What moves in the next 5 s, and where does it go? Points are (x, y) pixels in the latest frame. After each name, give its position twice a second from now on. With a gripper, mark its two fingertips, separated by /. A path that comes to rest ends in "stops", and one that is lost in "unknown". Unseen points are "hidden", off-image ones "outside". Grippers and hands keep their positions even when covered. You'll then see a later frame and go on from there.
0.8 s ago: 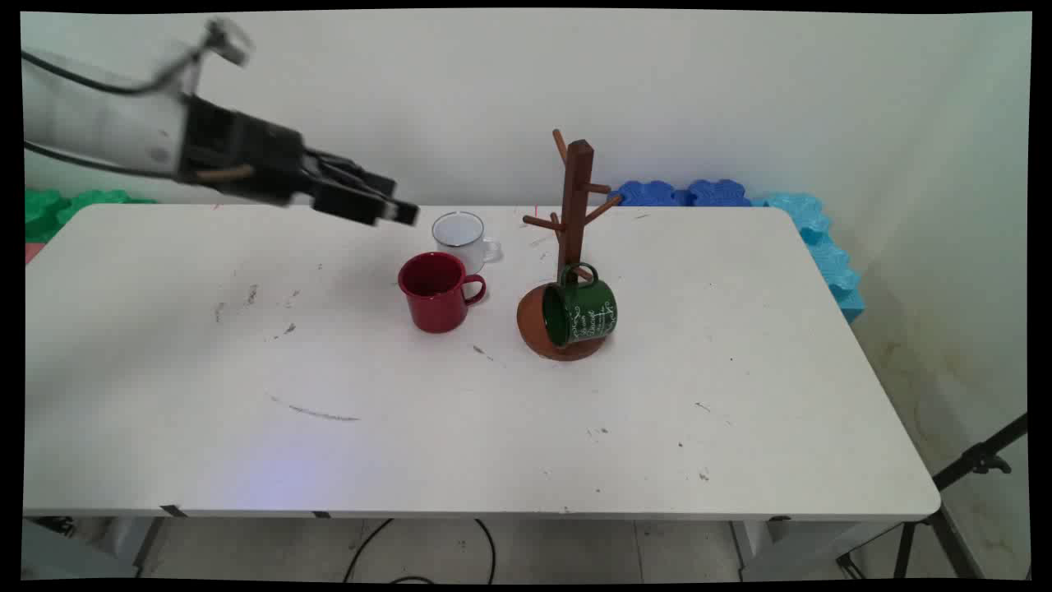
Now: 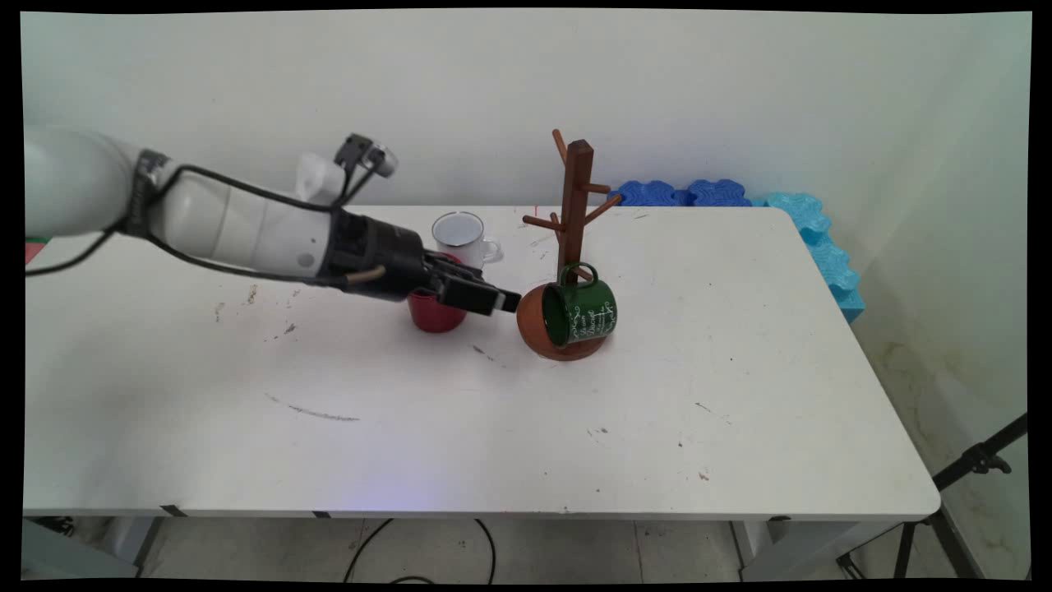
green mug: (580, 309) (580, 309) (580, 309) (580, 309) (581, 309) (583, 304) (586, 301) (588, 308) (580, 318) (548, 317) (519, 311)
black robot gripper: (519, 303)/(503, 281) (539, 323)/(522, 298) (561, 340)/(544, 312) (591, 337)/(572, 310) (603, 333)/(584, 308) (602, 325)/(591, 310) (603, 319)/(598, 313) (604, 328)/(599, 320) (594, 341)/(590, 333) (556, 342)/(555, 334) (521, 335)/(522, 327)

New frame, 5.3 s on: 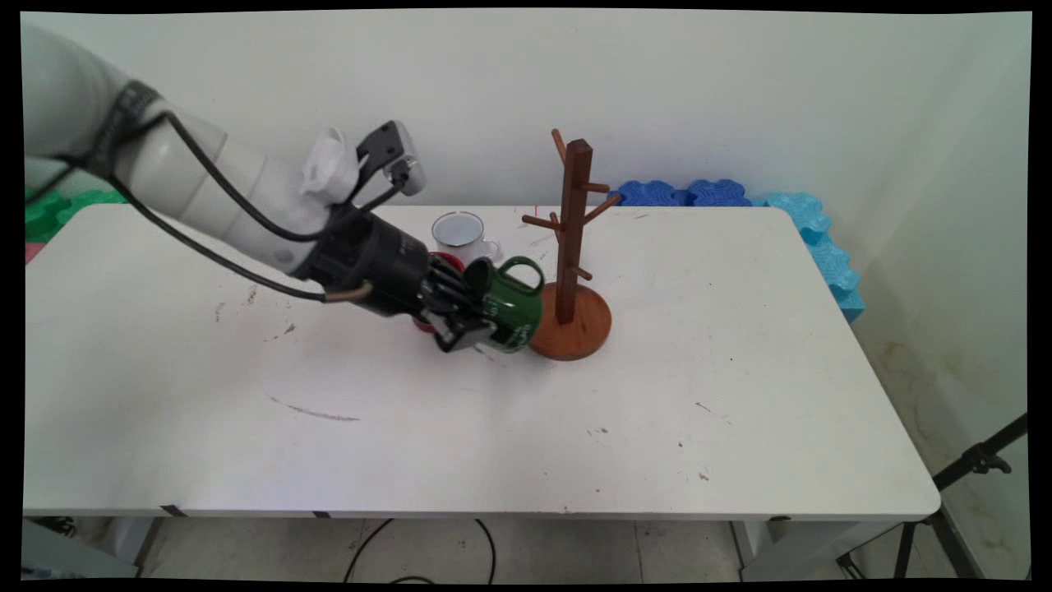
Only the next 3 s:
green mug: (503, 306) (449, 302) (420, 314) (408, 337) (411, 352) (420, 358) (423, 362)
black robot gripper: (501, 331)/(503, 322) (439, 328)/(443, 320) (407, 340)/(410, 332) (395, 364)/(398, 355) (401, 378)/(404, 370) (411, 387)/(415, 374) (418, 409)/(430, 368)

